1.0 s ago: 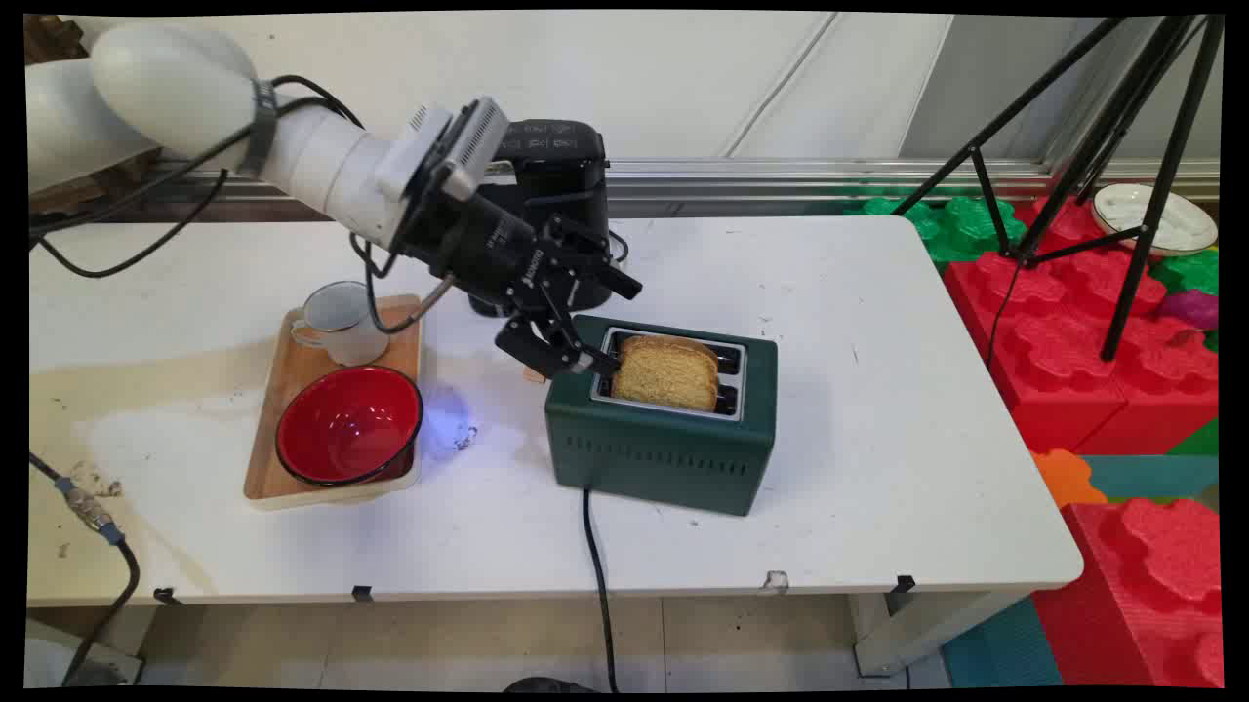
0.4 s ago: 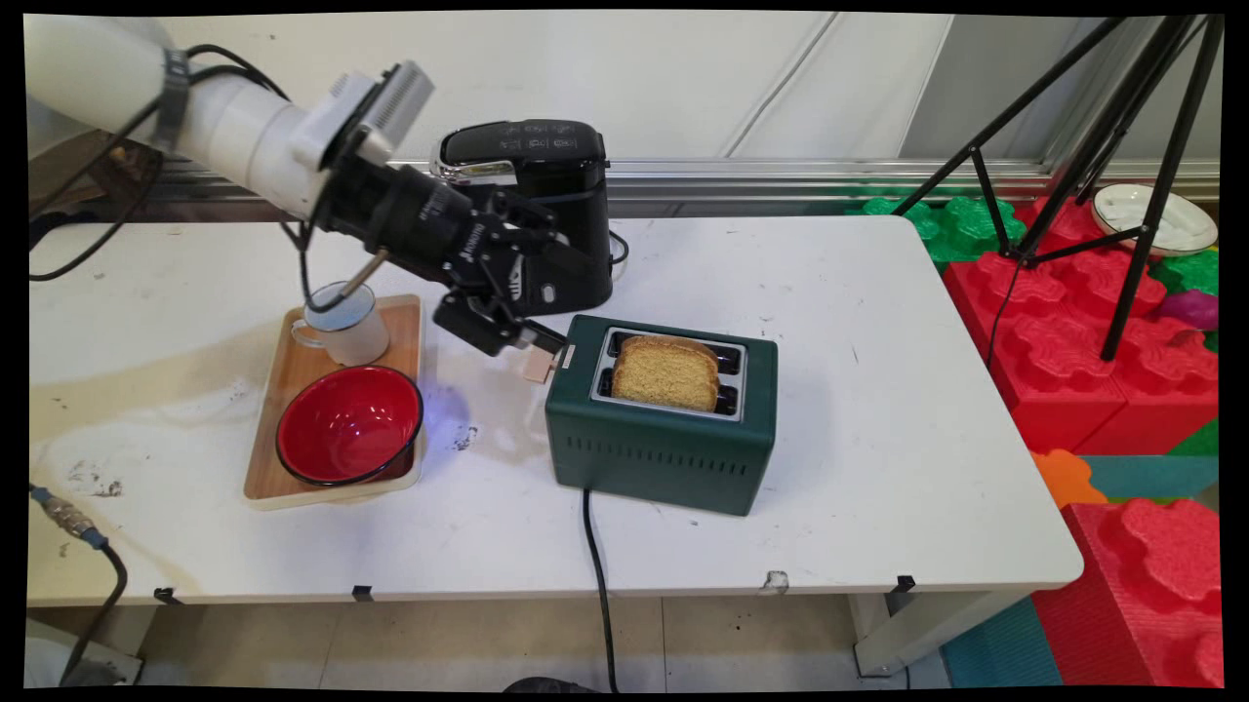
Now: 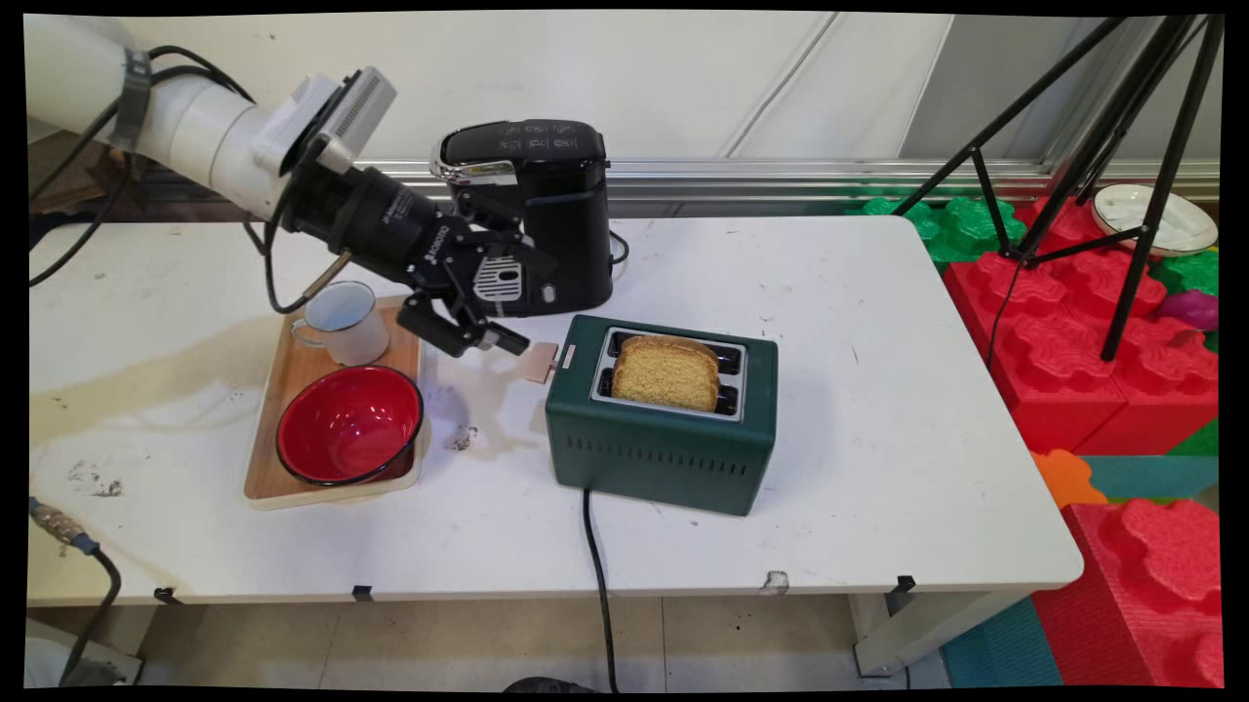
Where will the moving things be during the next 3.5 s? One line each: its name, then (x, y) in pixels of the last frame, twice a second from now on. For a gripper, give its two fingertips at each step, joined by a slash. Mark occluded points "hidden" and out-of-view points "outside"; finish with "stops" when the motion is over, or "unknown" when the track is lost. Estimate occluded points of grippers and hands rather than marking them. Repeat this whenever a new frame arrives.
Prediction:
black robot gripper: (525, 347)/(548, 263) (510, 357)/(535, 276) (513, 359)/(537, 293) (526, 344)/(535, 319) (537, 342)/(543, 332) (551, 352)/(557, 342) (558, 365)/(564, 355) (558, 372)/(564, 363)

